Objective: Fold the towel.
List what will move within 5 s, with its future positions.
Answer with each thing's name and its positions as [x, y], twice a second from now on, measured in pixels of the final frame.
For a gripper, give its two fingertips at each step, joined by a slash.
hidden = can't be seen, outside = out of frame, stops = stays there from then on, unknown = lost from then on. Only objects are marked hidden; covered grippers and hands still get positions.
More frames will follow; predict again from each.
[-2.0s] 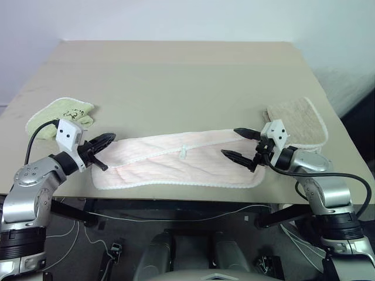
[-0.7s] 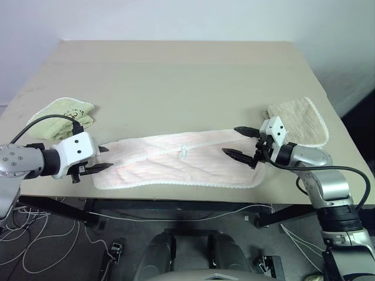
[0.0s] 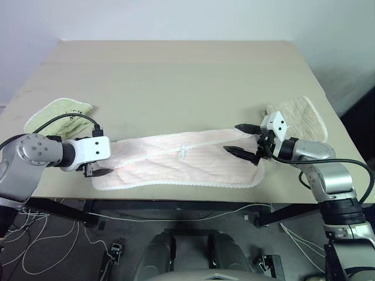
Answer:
pink towel: [180, 160] [180, 160] [180, 160] [180, 160] [179, 160] [179, 160] [177, 146] [175, 77] [176, 122] [178, 146] [178, 140]
left gripper: [110, 147]/[113, 170] [109, 153]/[111, 167] [110, 159]/[110, 161] [110, 150]/[111, 152] [111, 139]/[111, 142] [109, 138]/[110, 141] [102, 117]/[103, 119] [75, 56]/[76, 58] [86, 125]/[87, 127] [89, 155]/[90, 157] [96, 125]/[96, 127]
right gripper: [235, 126]/[223, 147] [236, 127]/[224, 147] [236, 127]/[224, 148] [240, 124]/[232, 146] [246, 120]/[243, 145] [245, 128]/[244, 137] [249, 115]/[250, 118] [272, 49]/[273, 52] [262, 135]/[262, 138] [260, 173]/[259, 176] [261, 137]/[260, 140]

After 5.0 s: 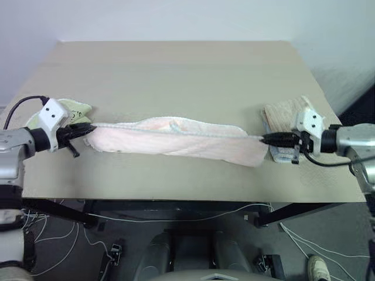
pink towel: [178, 140] [180, 133] [180, 135] [180, 135] [180, 135] [180, 135] [181, 134] [182, 133] [177, 133] [174, 133] [172, 134]
left gripper: [96, 125]/[96, 127] [105, 114]/[107, 116] [100, 112]/[114, 125] [91, 99]/[110, 115] [101, 94]/[121, 114] [119, 103]/[135, 125] [125, 107]/[140, 129] [130, 109]/[144, 130] [135, 110]/[148, 131] [139, 111]/[152, 132] [135, 114]/[149, 135]
right gripper: [261, 137]/[260, 140] [252, 121]/[251, 124] [253, 117]/[248, 129] [245, 141]/[241, 142] [238, 159]/[234, 152] [245, 157]/[240, 140] [250, 152]/[248, 144] [241, 145]/[239, 142] [212, 136]/[210, 136] [186, 140]/[184, 141] [185, 129]/[176, 136]

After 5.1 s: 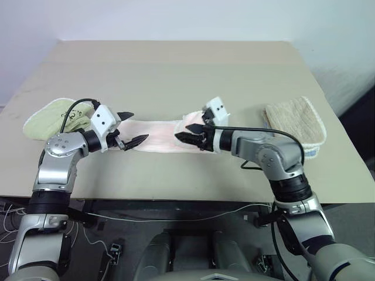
pink towel: [171, 135] [165, 135] [165, 135] [166, 135] [170, 135] [164, 133] [162, 127] [176, 128] [178, 131] stops
left gripper: [134, 114]/[149, 135] [120, 126]/[139, 134] [105, 143]/[122, 139] [109, 145]/[113, 136] [115, 139]/[119, 129] [110, 132]/[112, 128] [126, 115]/[128, 111] [183, 121]/[185, 120] [186, 130]/[196, 136] [175, 128]/[185, 134] [167, 128]/[168, 130]
right gripper: [185, 126]/[175, 135] [188, 128]/[187, 129] [186, 130]/[185, 132] [193, 109]/[192, 111] [196, 110]/[195, 113] [199, 114]/[197, 116] [206, 115]/[205, 116] [216, 113]/[215, 114] [218, 113]/[217, 115] [204, 119]/[203, 121] [185, 129]/[185, 131]

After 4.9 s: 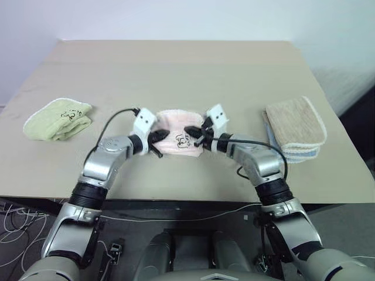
pink towel: [178, 132] [178, 132] [179, 132] [181, 132] [187, 133] [185, 131] [153, 103] [74, 82] [68, 97] [73, 97] [71, 98]
left gripper: [169, 131]/[170, 132] [161, 118]/[162, 119] [152, 118]/[155, 116] [156, 133]/[163, 127] [172, 145]/[178, 138] [174, 141]/[176, 139] [144, 106]/[145, 103] [70, 83]/[70, 79] [54, 100]/[53, 94] [43, 92]/[41, 83] [39, 81]/[37, 74]
right gripper: [185, 128]/[184, 129] [188, 133]/[187, 135] [197, 123]/[196, 125] [203, 118]/[202, 120] [204, 117]/[203, 119] stops

